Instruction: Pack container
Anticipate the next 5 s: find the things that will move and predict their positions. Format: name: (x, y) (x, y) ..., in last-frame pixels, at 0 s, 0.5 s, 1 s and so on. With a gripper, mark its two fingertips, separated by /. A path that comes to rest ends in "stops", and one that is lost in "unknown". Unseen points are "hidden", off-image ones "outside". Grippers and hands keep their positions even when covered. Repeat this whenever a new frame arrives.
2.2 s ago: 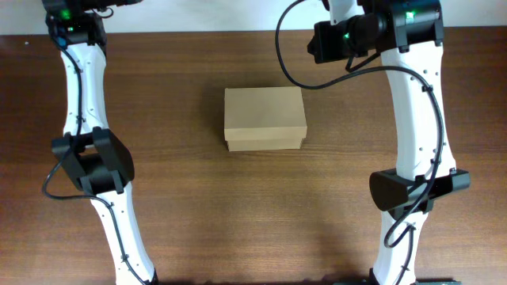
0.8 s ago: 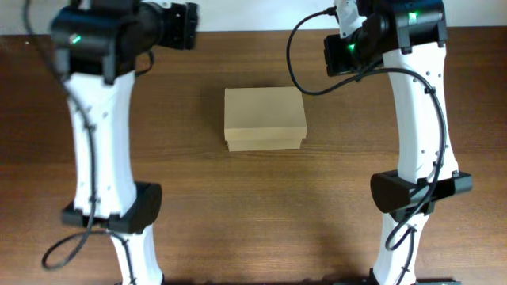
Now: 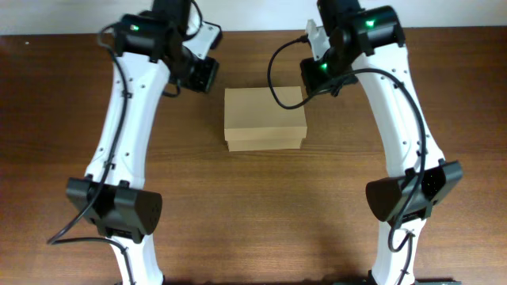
robot's left gripper: (212, 83)/(212, 83) (234, 102)/(234, 102) (234, 120)/(234, 120) (236, 124)/(236, 124) (234, 105)/(234, 105) (201, 46)/(201, 46) (118, 44)/(118, 44) (95, 96)/(97, 96) (71, 88)/(127, 88) stops
robot's right gripper: (310, 90)/(310, 90) (303, 111)/(303, 111) (302, 122)/(302, 122) (300, 127)/(300, 127) (300, 113)/(300, 113) (355, 52)/(355, 52) (422, 56)/(422, 56) (419, 78)/(419, 78) (409, 91)/(444, 96) (404, 90)/(449, 98) (404, 90)/(449, 98)

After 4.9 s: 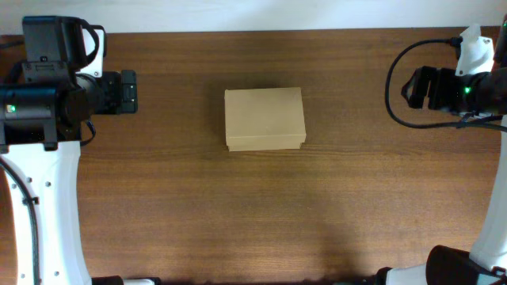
robot's left gripper: (73, 88)/(128, 88) (73, 88)/(128, 88) (73, 89)/(128, 89) (73, 89)/(128, 89) (73, 89)/(128, 89) (73, 89)/(128, 89) (73, 89)/(128, 89) (73, 89)/(128, 89) (60, 79)/(121, 77) (111, 147)/(160, 148) (126, 172)/(170, 173)
robot's right gripper: (404, 90)/(449, 98) (404, 85)/(449, 91) (369, 110)/(418, 95) (354, 175)/(401, 158) (347, 177)/(390, 162) (344, 178)/(384, 168) stops

